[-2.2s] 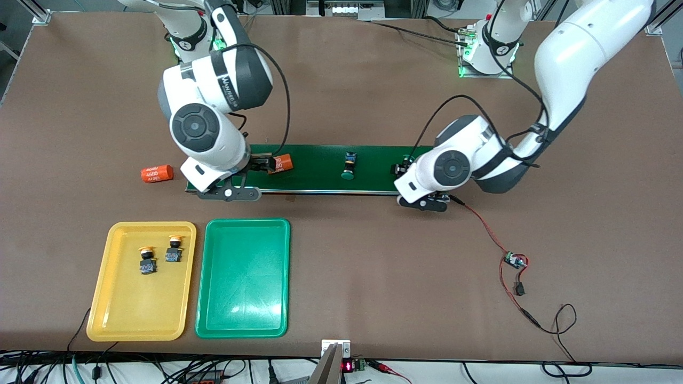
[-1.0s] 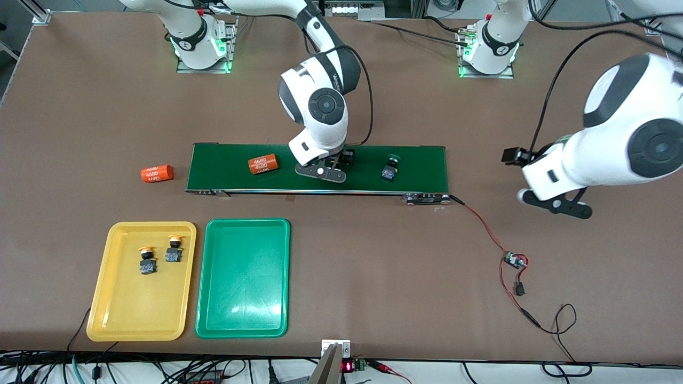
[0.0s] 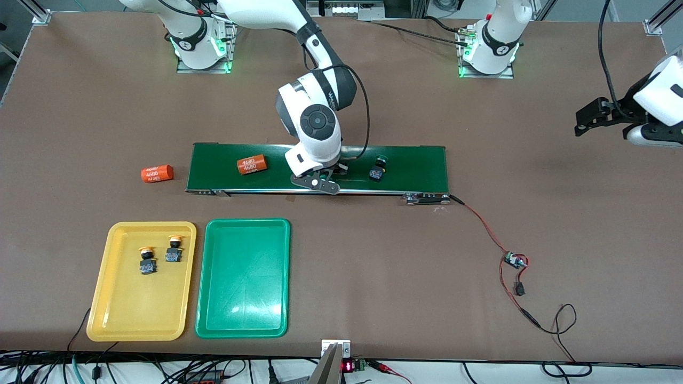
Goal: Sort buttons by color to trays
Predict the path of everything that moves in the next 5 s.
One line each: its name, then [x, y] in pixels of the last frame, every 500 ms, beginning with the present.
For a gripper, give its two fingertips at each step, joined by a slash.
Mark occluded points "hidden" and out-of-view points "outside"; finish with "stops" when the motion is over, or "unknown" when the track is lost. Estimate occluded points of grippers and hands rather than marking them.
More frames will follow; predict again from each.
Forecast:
green push button: hidden hidden [312, 169] [308, 169] hidden hidden hidden hidden hidden [237, 225] [235, 239]
green push button: [378, 169] [373, 167] [366, 167] [360, 167] [354, 167] [347, 167] [341, 167] [335, 167] [328, 166] [322, 167] [316, 167]
orange cylinder: [252, 164] [245, 165] [238, 164] [232, 163] [226, 163] [220, 163] [214, 163] [208, 163] [201, 162] hidden hidden
robot's right gripper: [322, 172]/[328, 174] [306, 194]/[310, 195] [298, 201]/[301, 203] [305, 184]/[309, 185] [289, 173]/[301, 175] [276, 170]/[296, 174] [275, 167]/[302, 171] [270, 168]/[290, 171] [271, 174]/[281, 176] [232, 219]/[243, 221] [221, 264]/[231, 265]

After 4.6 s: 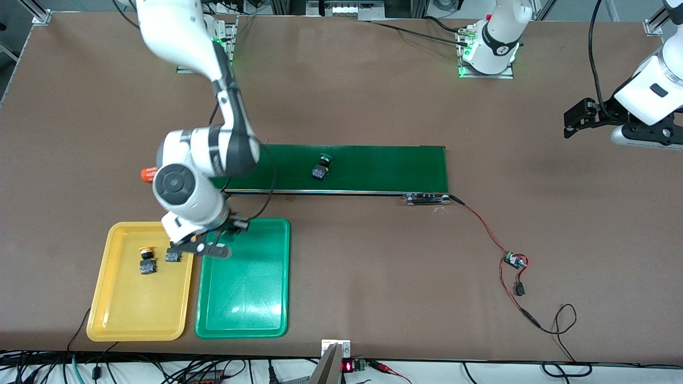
green push button: [237, 225] [235, 242] [233, 258] [232, 268] stops
green push button: [321, 167] [315, 167] [309, 167] [302, 166] hidden hidden [254, 207] [257, 226] [260, 247] [261, 258] [261, 263]
robot's right gripper: [225, 228]/[236, 231] [222, 266]/[233, 267] [228, 246]/[259, 248] [260, 193]/[291, 196] [280, 162]/[307, 169] [277, 168]/[290, 172] [265, 189]/[278, 193] [244, 229]/[258, 232] [236, 261]/[249, 263] [253, 265]/[266, 266] [233, 257]/[263, 261]

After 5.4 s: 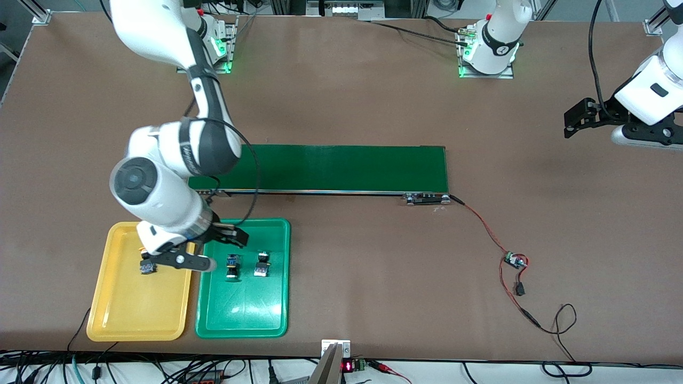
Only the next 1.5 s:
robot's right gripper: [205, 239]/[238, 245] [161, 230]/[197, 237] [94, 223]/[132, 229] [48, 179]/[89, 183]

